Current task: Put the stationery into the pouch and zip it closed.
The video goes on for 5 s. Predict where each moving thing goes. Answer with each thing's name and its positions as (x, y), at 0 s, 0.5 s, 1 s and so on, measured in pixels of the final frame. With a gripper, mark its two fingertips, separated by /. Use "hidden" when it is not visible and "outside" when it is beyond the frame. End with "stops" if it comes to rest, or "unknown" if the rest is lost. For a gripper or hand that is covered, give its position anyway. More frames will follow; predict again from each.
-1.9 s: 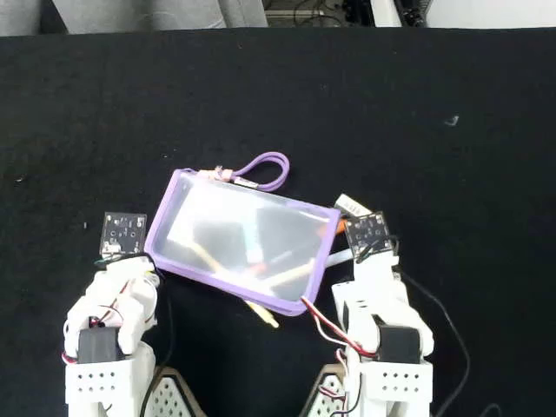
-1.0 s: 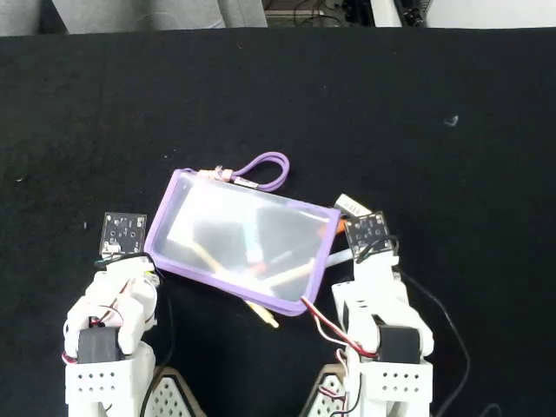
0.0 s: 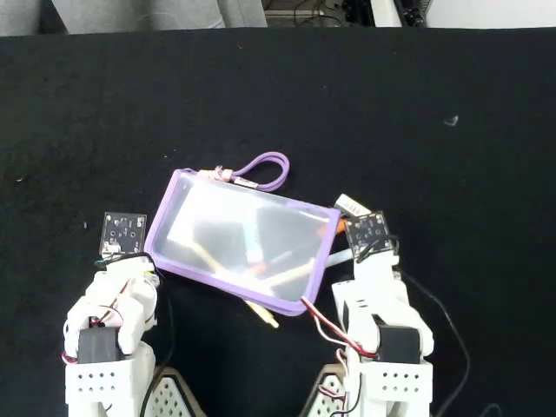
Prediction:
purple mesh zipper pouch: (242, 240) (242, 240) (242, 240) (242, 240) (242, 240) (233, 257) (224, 274) (224, 274) (226, 267) (219, 237) (208, 169)
right gripper: (361, 272)/(372, 270) (356, 231)/(399, 227) (351, 190)/(427, 184) (301, 164)/(381, 147) (258, 169)/(316, 148) (238, 185)/(268, 172) (228, 190)/(240, 183) (222, 185)/(231, 179) (221, 167)/(229, 161) (224, 119)/(234, 114) (240, 46)/(250, 41)

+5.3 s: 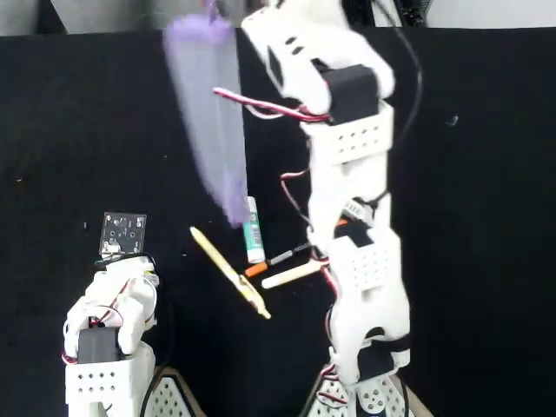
purple mesh zipper pouch: (210, 117) (233, 92) (256, 68) (271, 54) (256, 74) (245, 70) (242, 93) (254, 101) (238, 84) (240, 102) (243, 130)
right gripper: (259, 4)/(269, 1) (277, 7)/(287, 3) (294, 9)/(304, 6) (308, 17)/(317, 15) (307, 44)/(316, 42) (308, 47)/(317, 44) (304, 50)/(314, 46) (311, 13)/(322, 10) (292, 17)/(303, 14) (300, 70)/(310, 68) (295, 125)/(306, 123)

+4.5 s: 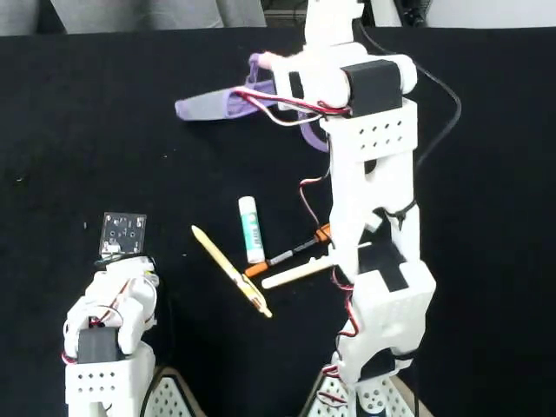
purple mesh zipper pouch: (240, 102) (243, 130) (244, 141) (244, 142) (242, 143) (240, 144) (237, 144) (233, 146) (229, 148) stops
left gripper: (136, 277)/(146, 277) (136, 277)/(146, 277) (136, 277)/(146, 277) (136, 277)/(146, 277) (143, 268)/(153, 268) (154, 251)/(164, 253) (165, 235)/(175, 238) (157, 222)/(186, 224) (149, 208)/(197, 209) (145, 198)/(194, 198) (141, 187)/(192, 187)
right gripper: (300, 70)/(310, 68) (295, 125)/(306, 123) (292, 154)/(302, 151) (293, 164)/(303, 160) (286, 172)/(296, 167) (271, 179)/(282, 172) (256, 186)/(268, 178) (248, 193)/(261, 184) (239, 200)/(253, 189) stops

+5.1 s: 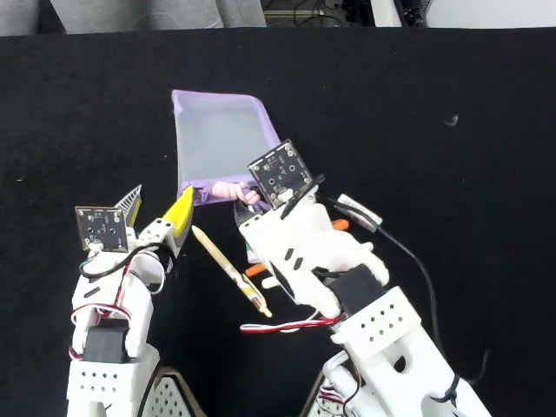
purple mesh zipper pouch: (227, 147) (229, 147) (231, 147) (231, 147) (230, 146) (228, 146) (228, 144) (236, 133) (244, 125) (241, 123) (230, 122)
left gripper: (141, 185)/(191, 185) (144, 187)/(195, 188) (148, 188)/(198, 192) (149, 189)/(199, 193) (146, 189)/(196, 192) (143, 188)/(193, 191) (146, 187)/(188, 190) (160, 174)/(195, 179) (169, 162)/(205, 168) (176, 162)/(198, 166) (170, 156)/(179, 160)

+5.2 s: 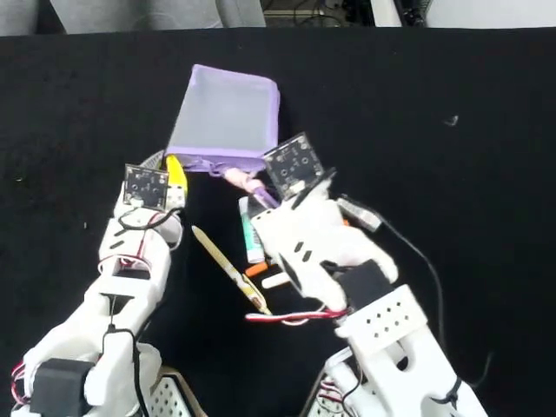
purple mesh zipper pouch: (225, 121) (222, 121) (229, 121) (242, 120) (251, 117) (256, 114) (245, 118) (223, 131) (209, 145) (210, 150) (210, 151)
left gripper: (163, 151)/(170, 155) (155, 150)/(162, 154) (154, 152)/(170, 156) (161, 152)/(191, 155) (176, 144)/(206, 146) (189, 137)/(216, 137) (183, 135)/(197, 136) (165, 147)/(172, 150) (151, 163)/(158, 166) (150, 170)/(157, 172) (150, 172)/(157, 174)
right gripper: (251, 194)/(263, 184) (292, 175)/(305, 168) (318, 166)/(332, 160) (321, 165)/(334, 160) (323, 165)/(336, 160) (324, 165)/(337, 160) (324, 165)/(337, 160) (324, 166)/(336, 160) (324, 168)/(335, 161) (330, 169)/(342, 164) (331, 175)/(342, 169)

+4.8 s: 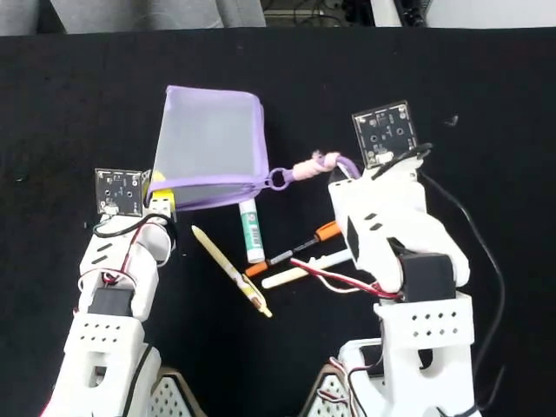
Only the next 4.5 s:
purple mesh zipper pouch: (211, 148) (209, 155) (204, 154) (176, 144) (143, 139) (134, 138) (135, 138) (135, 138) (142, 136) (154, 133)
green and white glue stick: (252, 229) (252, 229) (252, 229) (252, 229) (252, 229) (252, 229) (246, 215) (243, 195) (252, 184) (254, 182)
orange and black marker: (297, 248) (297, 248) (297, 248) (297, 248) (297, 248) (297, 248) (296, 246) (305, 231) (291, 172) (252, 161)
left gripper: (150, 170)/(157, 172) (150, 174)/(157, 176) (147, 175)/(154, 177) (123, 170)/(131, 171) (93, 167)/(100, 167) (86, 167)/(93, 166) (86, 168)/(93, 167) (86, 168)/(93, 167) (96, 166)/(103, 165) (110, 164)/(117, 163)
right gripper: (335, 169)/(347, 163) (324, 185)/(336, 177) (290, 219)/(310, 195) (266, 258)/(304, 208) (286, 269)/(319, 210) (294, 267)/(312, 221) (298, 256)/(305, 233) (305, 236)/(309, 227) (283, 173)/(289, 165) (242, 163)/(252, 152)

